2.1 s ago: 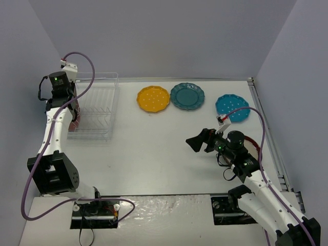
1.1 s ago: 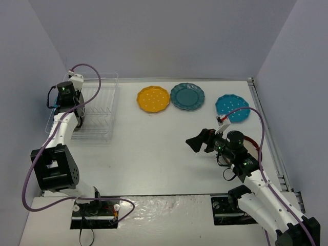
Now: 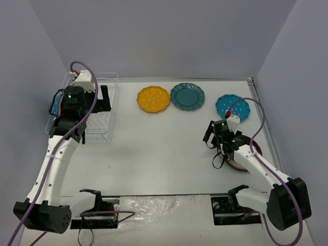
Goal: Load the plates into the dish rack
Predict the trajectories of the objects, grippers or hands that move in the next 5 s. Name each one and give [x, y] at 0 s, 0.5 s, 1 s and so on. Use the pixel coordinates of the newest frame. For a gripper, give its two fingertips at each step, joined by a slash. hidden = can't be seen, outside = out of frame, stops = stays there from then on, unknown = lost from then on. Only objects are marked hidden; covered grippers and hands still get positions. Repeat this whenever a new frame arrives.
red-rimmed cream plate: [242, 153] [233, 150] [208, 141] [190, 137] [180, 135] [180, 135] [179, 135] [177, 135] [176, 137] [174, 139] [172, 137]
robot's left gripper: [88, 100]/[109, 99] [99, 120]/[118, 120] [99, 119]/[118, 120] [97, 119]/[116, 119] [98, 119]/[117, 119] [98, 119]/[117, 119] [99, 119]/[117, 119] [115, 123]/[131, 123] [136, 140]/[151, 138] [140, 141]/[154, 138] [143, 144]/[156, 138]
robot's right gripper: [209, 137]/[226, 144] [209, 142]/[225, 150] [178, 134]/[193, 138] [154, 137]/[170, 137] [194, 128]/[210, 132] [191, 137]/[204, 139] [191, 136]/[198, 138] [193, 135]/[193, 135] [193, 138]/[193, 138] [190, 142]/[191, 142] [189, 139]/[189, 139]

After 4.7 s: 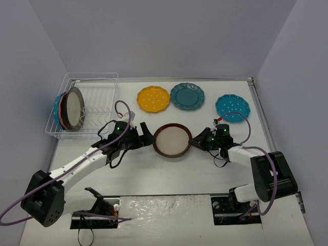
red-rimmed cream plate: [173, 140] [171, 135] [171, 134] [170, 134] [168, 134] [145, 122] [117, 107] [91, 96] [84, 100] [82, 106] [83, 109]
robot's left gripper: [141, 143]/[155, 139] [146, 149]/[159, 142] [154, 145]/[165, 136] [162, 138]/[165, 135] [162, 134]/[163, 133] [152, 131]/[154, 131] [103, 93]/[106, 93] [81, 93]/[84, 94] [72, 95]/[74, 95] [77, 106]/[79, 106] [77, 107]/[80, 107]
robot's right gripper: [189, 141]/[189, 142] [188, 138]/[188, 138] [187, 137]/[187, 137] [186, 137]/[187, 137] [187, 139]/[187, 139] [192, 123]/[203, 128] [197, 128]/[211, 131] [196, 130]/[210, 131] [196, 131]/[209, 132] stops

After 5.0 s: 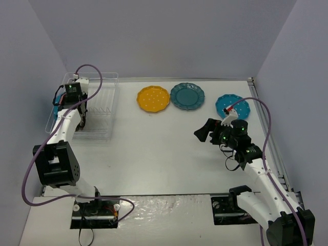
blue polka-dot plate: [233, 108] [233, 108] [233, 108] [233, 108] [233, 108] [233, 108] [233, 108] [230, 109] [216, 120] [191, 138] [180, 145]
robot's left gripper: [77, 107]/[79, 107] [73, 101]/[79, 102] [68, 97]/[85, 98] [66, 94]/[86, 94] [74, 100]/[95, 96] [92, 120]/[111, 118] [94, 120]/[113, 119] [94, 120]/[113, 119] [99, 120]/[117, 119] [113, 124]/[129, 122] [130, 136]/[145, 135]
robot's right gripper: [195, 133]/[209, 134] [195, 134]/[208, 135] [195, 134]/[208, 135] [199, 132]/[213, 134] [221, 123]/[234, 135] [237, 111]/[246, 125] [235, 118]/[241, 127] [236, 119]/[237, 122] [234, 131]/[234, 132] [203, 142]/[203, 142] [196, 143]/[197, 143]

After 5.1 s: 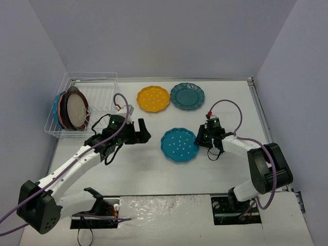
blue polka-dot plate: [180, 145] [175, 148] [172, 148] [169, 145] [168, 145] [164, 142] [141, 123] [97, 101] [83, 103] [86, 108] [84, 111]
robot's left gripper: [134, 136]/[150, 136] [140, 139]/[155, 138] [143, 145]/[157, 142] [147, 148]/[161, 144] [156, 144]/[159, 143] [153, 145]/[155, 144] [121, 105]/[124, 106] [77, 81]/[80, 82] [76, 93]/[79, 94] [81, 103]/[83, 103] [71, 99]/[82, 100]
robot's right gripper: [195, 143]/[197, 143] [192, 143]/[192, 143] [186, 148]/[187, 148] [183, 144]/[183, 144] [183, 144]/[183, 144] [180, 136]/[188, 141] [199, 123]/[211, 127] [197, 128]/[209, 131] [195, 132]/[207, 134] stops

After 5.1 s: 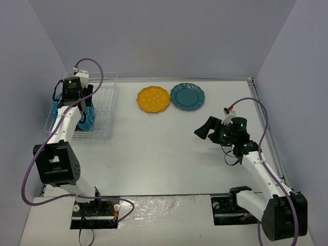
dark teal scalloped plate: [188, 96] [188, 96] [188, 96] [187, 96] [187, 96] [187, 110] [185, 127] [177, 134] [174, 133] [172, 129] [171, 128]
robot's left gripper: [71, 98]/[84, 100] [71, 87]/[92, 86] [103, 121]/[120, 120] [104, 128]/[121, 126] [104, 128]/[121, 126] [119, 128]/[134, 127] [139, 132]/[153, 130] [145, 134]/[159, 131] [148, 136]/[161, 132] [152, 137]/[164, 131] [161, 131]/[165, 128]
robot's right gripper: [195, 131]/[207, 135] [198, 117]/[209, 124] [194, 103]/[203, 112] [192, 99]/[198, 107] [194, 104]/[195, 104] [199, 117]/[199, 117] [196, 136]/[196, 136] [188, 139]/[188, 139] [185, 138]/[185, 139] [184, 135]/[184, 135] [184, 135]/[184, 135]

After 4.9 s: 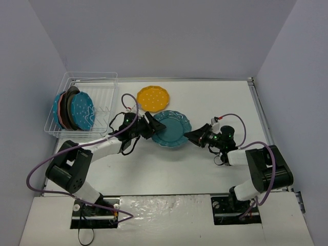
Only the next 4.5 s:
dark teal scalloped plate: [171, 129] [171, 127] [167, 124] [124, 100] [96, 94] [89, 101] [89, 107] [88, 110] stops
robot's left gripper: [161, 131]/[166, 127] [161, 128]/[162, 127] [157, 122]/[158, 122] [122, 102]/[124, 102] [80, 83]/[82, 84] [83, 93]/[84, 94] [86, 105]/[88, 106] [77, 101]/[92, 103] [66, 91]/[88, 89] [92, 123]/[111, 122]
robot's right gripper: [184, 135]/[184, 135] [184, 134]/[184, 135] [183, 124]/[188, 129] [191, 126]/[202, 128] [192, 127]/[203, 129] [192, 128]/[203, 130] [191, 129]/[202, 130] [191, 127]/[203, 130] [180, 110]/[194, 113] [164, 100]/[175, 101]

